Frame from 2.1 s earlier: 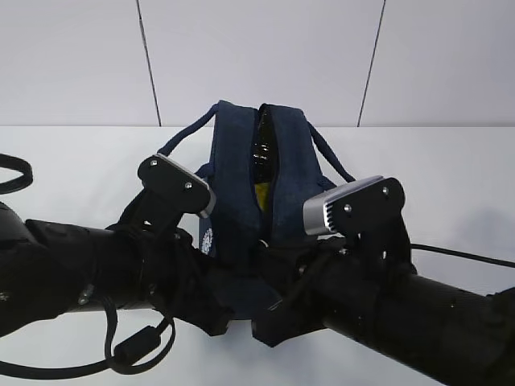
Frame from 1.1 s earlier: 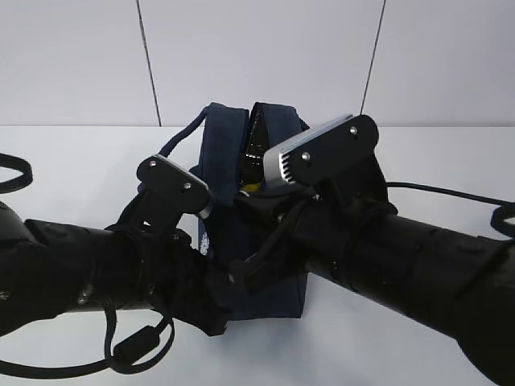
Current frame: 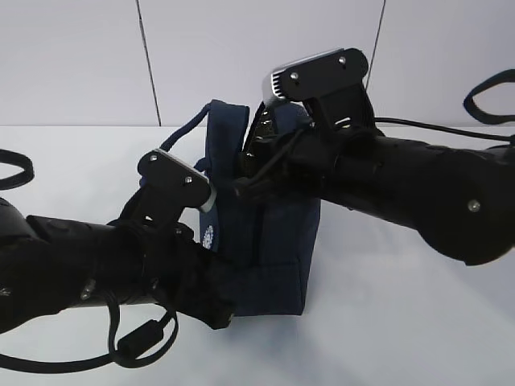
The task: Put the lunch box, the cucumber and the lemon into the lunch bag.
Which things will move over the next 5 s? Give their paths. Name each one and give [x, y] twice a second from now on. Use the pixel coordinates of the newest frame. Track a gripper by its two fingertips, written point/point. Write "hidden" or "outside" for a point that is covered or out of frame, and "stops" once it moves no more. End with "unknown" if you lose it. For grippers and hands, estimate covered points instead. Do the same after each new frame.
navy blue lunch bag: [258, 207] [256, 207] [254, 207] [254, 207] [253, 206] [251, 206] stops
robot's left gripper: [229, 274]/[230, 275] [222, 267]/[229, 272] [207, 254]/[235, 274] [203, 219]/[231, 239] [215, 208]/[239, 224] [227, 212]/[227, 212] [223, 211]/[223, 211] [210, 201]/[235, 217] [213, 193]/[227, 202] [220, 200]/[220, 200] [225, 204]/[225, 204]
robot's right gripper: [261, 149]/[261, 149] [253, 148]/[253, 148] [253, 146]/[253, 146] [253, 149]/[253, 149] [254, 149]/[254, 149] [252, 143]/[252, 143] [241, 137]/[241, 137] [243, 143]/[243, 143] [243, 144]/[243, 144] [245, 139]/[245, 139] [248, 135]/[248, 135]

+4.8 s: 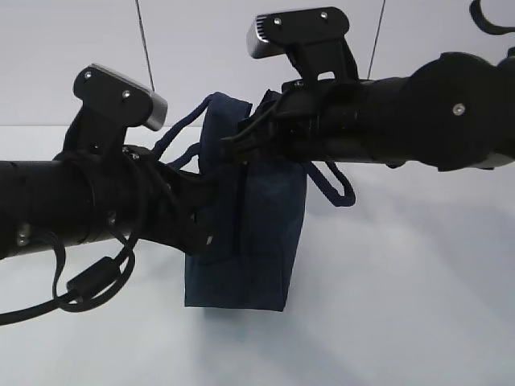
robot's left gripper: [217, 197]/[218, 197] [225, 208]/[226, 208] [217, 213]/[219, 214] [197, 215]/[220, 234] [197, 224]/[224, 238] [211, 256]/[238, 270] [167, 322]/[194, 341] [104, 372]/outside [52, 380]/outside [86, 294]/[104, 317] [185, 278]/[202, 295]
robot's right gripper: [250, 130]/[250, 130] [247, 137]/[247, 137] [253, 138]/[253, 138] [259, 181]/[259, 181] [257, 176]/[257, 176] [254, 156]/[254, 156] [254, 154]/[254, 154] [254, 155]/[254, 155] [254, 161]/[254, 161] stops

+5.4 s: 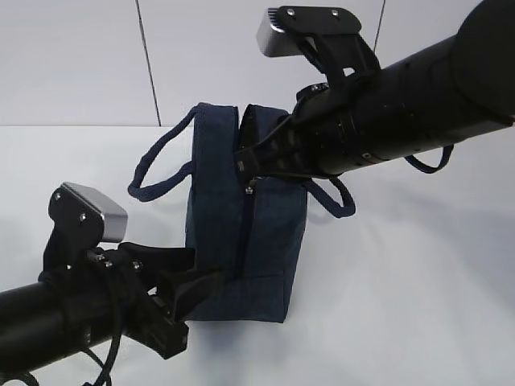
navy blue lunch bag: [245, 212] [245, 212] [245, 212] [245, 212] [246, 211] [247, 211] [248, 210] [248, 208] [249, 204] [249, 202] [244, 202]
robot's left gripper: [200, 265]/[223, 282] [208, 249]/[230, 263] [215, 263]/[220, 266] [215, 263]/[220, 266] [220, 266]/[221, 267] [224, 267]/[225, 267] [225, 265]/[226, 265] [225, 263]/[226, 263] [209, 256]/[228, 268] [203, 242]/[221, 257] [228, 253]/[243, 269]
robot's right gripper: [255, 163]/[255, 163] [255, 163]/[255, 163] [253, 171]/[253, 171] [253, 165]/[253, 165] [251, 154]/[251, 154] [251, 144]/[251, 144] [241, 138]/[241, 138] [245, 139]/[245, 139] [252, 125]/[252, 125] [251, 129]/[251, 129] [234, 132]/[234, 132]

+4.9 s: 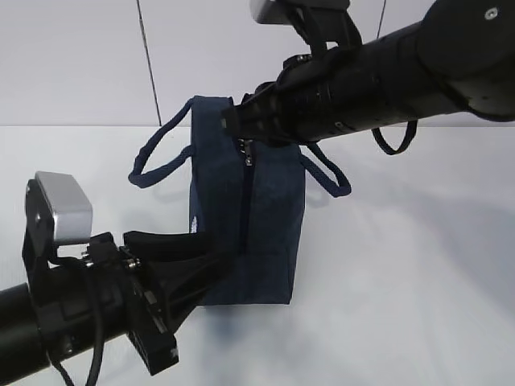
navy blue lunch bag: [246, 202] [236, 203] [230, 202] [226, 201] [225, 200] [225, 200] [225, 200] [228, 201] [232, 202] stops
robot's left gripper: [221, 251]/[236, 268] [218, 242]/[234, 251] [215, 231]/[232, 240] [219, 234]/[237, 245] [182, 228]/[202, 237] [162, 217]/[184, 226] [162, 190]/[184, 200] [182, 190]/[194, 196] [189, 197]/[190, 197] stops
robot's right gripper: [240, 128]/[240, 128] [223, 140]/[223, 140] [207, 131]/[207, 131] [211, 124]/[211, 124] [212, 122]/[212, 122] [212, 122]/[212, 122] [212, 122]/[212, 122] [212, 122]/[212, 122] [215, 126]/[215, 126] [227, 117]/[227, 117] [236, 107]/[236, 107]

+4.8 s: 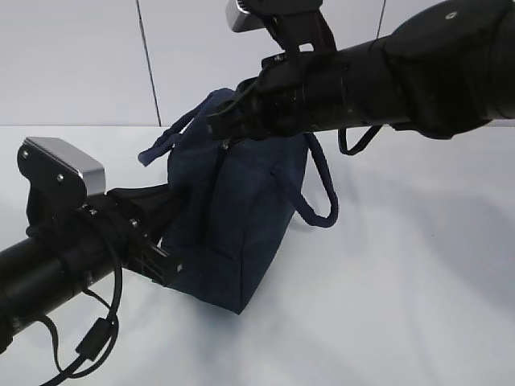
navy blue lunch bag: [233, 202] [233, 203] [228, 209] [228, 209] [228, 212] [228, 217] [224, 225] [226, 220] [228, 212] [230, 205] [231, 203]
robot's left gripper: [192, 199]/[192, 199] [194, 202]/[194, 202] [186, 217]/[187, 217] [188, 221]/[189, 221] [186, 225]/[186, 225] [182, 229]/[182, 230] [167, 246]/[167, 246] [145, 245]/[170, 257] [131, 159]/[159, 166] [119, 93]/[144, 96] [106, 69]/[130, 70]
robot's right gripper: [229, 113]/[229, 113] [245, 97]/[245, 97] [249, 80]/[249, 80] [257, 76]/[257, 76] [264, 90]/[264, 90] [277, 105]/[277, 105] [276, 119]/[276, 119] [285, 92]/[285, 92] [271, 98]/[271, 98] stops

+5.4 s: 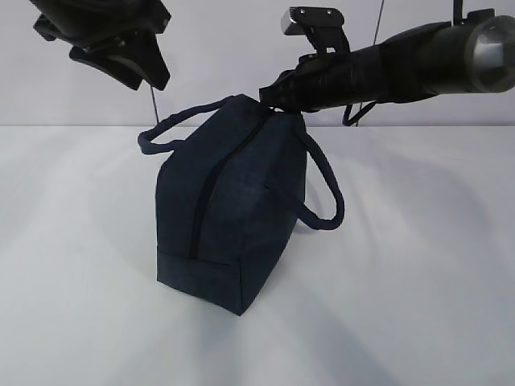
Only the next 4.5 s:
robot's left gripper: [146, 87]/[166, 87] [189, 114]/[206, 112] [209, 142]/[225, 139] [227, 146]/[227, 146] [231, 148]/[231, 148] [235, 150]/[235, 150] [238, 148]/[238, 148] stops
robot's right gripper: [268, 100]/[268, 100] [267, 101]/[267, 101] [264, 101]/[264, 101] [265, 97]/[265, 97] [272, 103]/[272, 103] [281, 110]/[281, 110] [285, 120]/[285, 120] [285, 129]/[285, 129] [282, 140]/[282, 140] [280, 146]/[280, 146]

